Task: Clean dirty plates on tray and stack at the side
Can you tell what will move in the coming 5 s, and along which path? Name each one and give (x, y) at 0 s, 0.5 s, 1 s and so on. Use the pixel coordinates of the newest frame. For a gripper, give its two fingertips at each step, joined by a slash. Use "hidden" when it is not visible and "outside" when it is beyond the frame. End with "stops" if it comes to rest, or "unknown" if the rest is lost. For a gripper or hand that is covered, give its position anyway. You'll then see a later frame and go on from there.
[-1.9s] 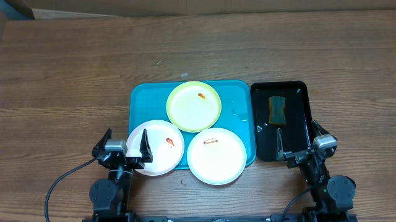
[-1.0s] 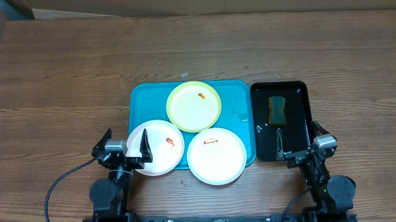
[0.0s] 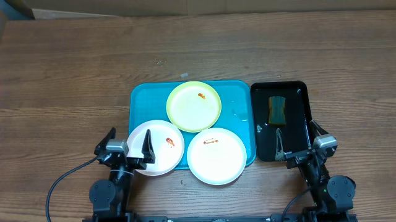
yellow-green plate: (194, 107) (194, 107) (194, 107) (194, 107) (194, 107) (194, 107) (194, 107) (195, 104) (200, 99) (202, 98) (203, 98)
robot's left gripper: (115, 129)/(147, 131) (119, 110)/(155, 119) (146, 103)/(172, 104) (155, 111)/(169, 108) (158, 105)/(171, 103) (161, 108)/(174, 106) (161, 109)/(174, 106) (160, 109)/(174, 106) (161, 106)/(174, 103) (163, 103)/(175, 100) (168, 101)/(178, 99)
robot's right gripper: (278, 130)/(309, 122) (282, 129)/(311, 124) (279, 95)/(310, 100) (270, 99)/(293, 105) (246, 90)/(261, 89) (209, 91)/(223, 86) (215, 96)/(221, 94) (224, 98)/(224, 98) (228, 100)/(228, 100) (227, 104)/(236, 106) (236, 97)/(247, 99)

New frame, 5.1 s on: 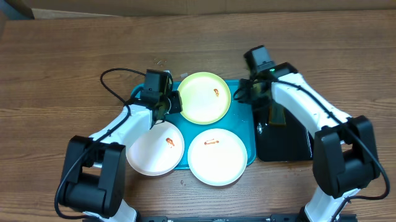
yellow-green plate: (204, 98) (204, 101) (205, 106) stops
green and yellow sponge: (277, 111) (277, 111) (277, 111) (278, 113) (278, 116) (279, 118) (281, 119) stops
robot's right gripper: (243, 99)/(253, 101) (269, 105)/(280, 108) (274, 111)/(290, 115) (271, 116)/(282, 118) (268, 106)/(291, 109) (270, 112)/(289, 115) (277, 116)/(281, 117) (269, 111)/(288, 114) (267, 114)/(291, 118) (277, 124)/(281, 125) (273, 128)/(287, 130)

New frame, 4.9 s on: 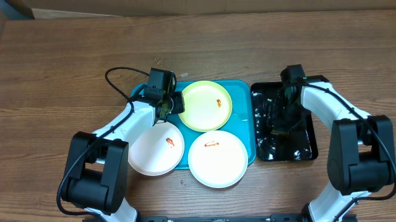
green and yellow sponge: (281, 121) (281, 121) (282, 122) (282, 122) (282, 121) (282, 121) (282, 122) (282, 117) (283, 113) stops
robot's right gripper: (270, 126)/(289, 129) (270, 127)/(291, 130) (269, 113)/(287, 116) (269, 113)/(287, 116) (272, 113)/(285, 115) (271, 114)/(286, 117) (272, 117)/(285, 119) (279, 122)/(279, 122) (283, 109)/(283, 109) stops

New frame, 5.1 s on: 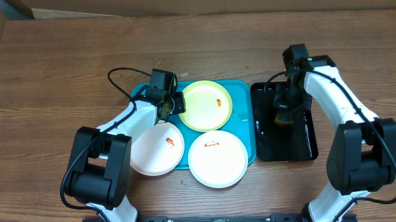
green and yellow sponge: (284, 114) (279, 90) hidden (223, 104) (223, 106) (219, 108) (212, 108) (238, 90) (279, 99) (277, 107) (275, 108)
robot's right gripper: (285, 108)/(285, 108) (251, 79)/(251, 79) (219, 91)/(219, 91) (225, 100)/(226, 100) (225, 102)/(225, 102) (219, 104)/(219, 104) (209, 107)/(209, 107) (237, 90)/(237, 90) (277, 97)/(277, 97) (273, 107)/(273, 107) (269, 107)/(285, 110)

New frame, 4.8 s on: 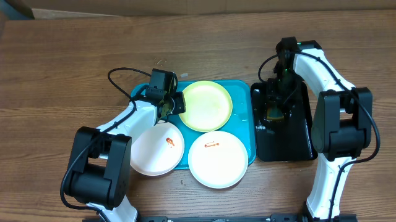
yellow-green plate: (205, 106) (205, 106) (205, 106) (205, 106) (206, 102) (208, 84) (234, 75) (277, 84) (285, 90) (237, 70) (158, 66)
robot's left gripper: (178, 104)/(179, 103) (175, 104)/(182, 103) (175, 104)/(181, 103) (177, 104)/(180, 103) (179, 102)/(179, 102) (179, 84)/(180, 84) (202, 62)/(202, 62) (258, 82)/(258, 82) (268, 82)/(268, 82) (227, 70)/(227, 70) (96, 66)/(96, 66)
robot's right gripper: (271, 106)/(280, 107) (270, 102)/(286, 105) (279, 90)/(294, 95) (304, 76)/(324, 87) (317, 75)/(341, 92) stops

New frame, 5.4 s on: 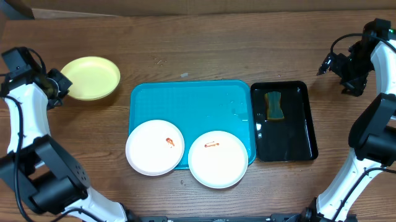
yellow-green plate: (90, 78) (90, 88) stops
robot's left gripper: (62, 89)/(62, 89) (56, 98)/(67, 89) (75, 77)/(92, 65) (152, 115)/(171, 112) (192, 140)/(195, 140) (219, 151)/(219, 150) (214, 167)/(223, 160) (205, 178)/(212, 171) (203, 183)/(210, 177) (201, 189)/(209, 183) (201, 189)/(208, 182)

